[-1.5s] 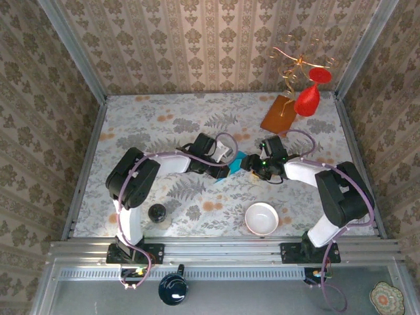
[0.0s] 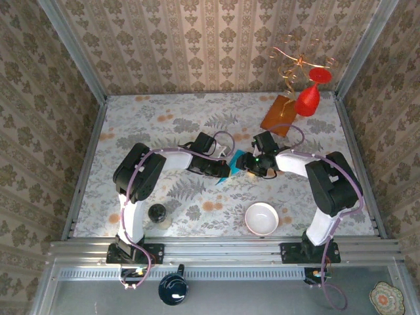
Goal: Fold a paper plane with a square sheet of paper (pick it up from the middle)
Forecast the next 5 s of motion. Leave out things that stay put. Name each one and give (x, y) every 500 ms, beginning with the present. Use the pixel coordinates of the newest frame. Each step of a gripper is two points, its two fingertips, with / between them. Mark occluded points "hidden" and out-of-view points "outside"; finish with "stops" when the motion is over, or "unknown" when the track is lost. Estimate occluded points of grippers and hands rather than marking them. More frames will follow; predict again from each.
blue folded paper: (233, 165) (231, 164) (229, 162) (227, 161) (227, 161) (227, 161) (227, 159) (233, 154) (239, 155) (242, 157) (245, 160)
robot's left gripper: (230, 175)/(231, 175) (229, 175)/(232, 175) (225, 174)/(229, 174) (224, 174)/(228, 174) (225, 173)/(228, 174) (225, 173)/(228, 174) (222, 172)/(228, 174) (221, 162)/(232, 169) (228, 164)/(237, 174) (232, 166)/(237, 173) (234, 169)/(235, 171)
robot's right gripper: (239, 166)/(249, 170) (239, 166)/(249, 170) (239, 167)/(249, 171) (238, 166)/(248, 170) (233, 159)/(242, 164) (232, 158)/(238, 161) (234, 160)/(234, 160) (242, 154)/(242, 155) (246, 158)/(246, 158) (247, 158)/(247, 158) (245, 155)/(251, 163)

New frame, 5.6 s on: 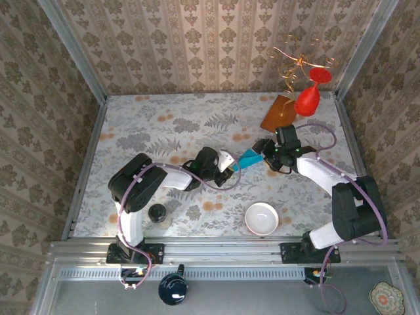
blue folded paper: (247, 161) (245, 165) (245, 165) (243, 165) (243, 165) (242, 165) (241, 165) (239, 165) (238, 165) stops
robot's right gripper: (256, 149)/(266, 160) (254, 162)/(265, 170) (250, 168)/(262, 175) (245, 165)/(257, 170) (246, 166)/(257, 170) (247, 167)/(258, 170) (246, 166)/(258, 170) (244, 166)/(258, 170) stops

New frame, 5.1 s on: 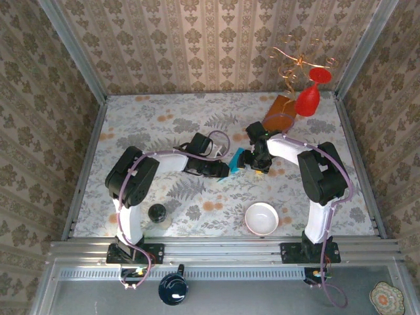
blue folded paper: (235, 163) (234, 161) (233, 161) (231, 157) (232, 155) (232, 156) (231, 156) (232, 154) (233, 153) (237, 153) (240, 154)
robot's left gripper: (225, 174)/(229, 174) (223, 175)/(228, 176) (224, 175)/(227, 176) (224, 174)/(227, 174) (224, 174)/(227, 174) (224, 174)/(227, 174) (224, 174)/(228, 173) (224, 174)/(228, 173) (221, 172)/(226, 172) (225, 162)/(234, 169) (232, 163)/(238, 172)
robot's right gripper: (243, 168)/(258, 171) (243, 167)/(258, 170) (239, 164)/(254, 167) (233, 159)/(247, 160) (232, 158)/(245, 158) (229, 156)/(240, 157) (226, 159)/(236, 161) (229, 159)/(237, 161) (240, 156)/(240, 156) (246, 158)/(246, 158) (246, 159)/(246, 159)

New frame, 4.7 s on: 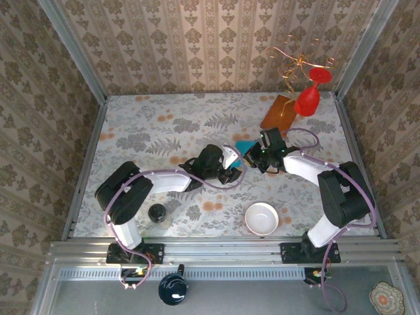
blue folded paper: (239, 154) (241, 154) (242, 158) (244, 161) (244, 164) stops
robot's left gripper: (231, 161)/(239, 170) (232, 164)/(237, 171) (234, 166)/(235, 168) (234, 172)/(235, 173) (234, 173)/(234, 173) (236, 174)/(236, 174) (237, 173)/(237, 173) (237, 173)/(237, 173) (235, 174)/(237, 174) (231, 175)/(234, 175) (230, 175)/(233, 175)
robot's right gripper: (246, 158)/(246, 159) (246, 159)/(247, 159) (246, 157)/(248, 161) (254, 148)/(264, 161) (256, 164)/(269, 173) (244, 163)/(256, 169) (244, 164)/(256, 169) stops

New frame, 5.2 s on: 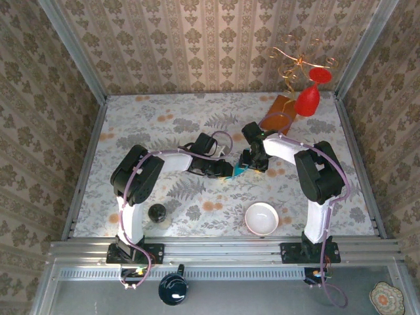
robot's left gripper: (229, 175)/(233, 175) (229, 175)/(233, 174) (227, 169)/(232, 169) (230, 171)/(233, 171) (230, 175)/(231, 175) (228, 178)/(230, 178) (228, 177)/(230, 177) (229, 167)/(231, 167) (235, 173)/(236, 173) stops

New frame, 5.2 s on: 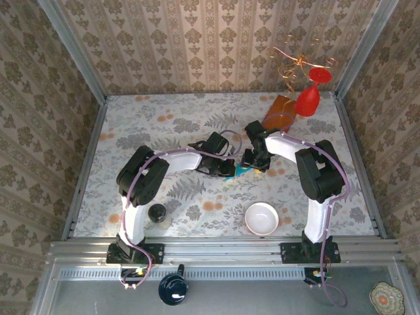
robot's right gripper: (247, 168)/(257, 170) (247, 167)/(257, 169) (245, 156)/(252, 159) (241, 158)/(245, 160) (248, 161)/(252, 163) (247, 161)/(249, 162) (243, 162)/(244, 162) (242, 162)/(243, 162) (258, 152)/(260, 153) (258, 151)/(260, 152) (239, 164)/(240, 165)

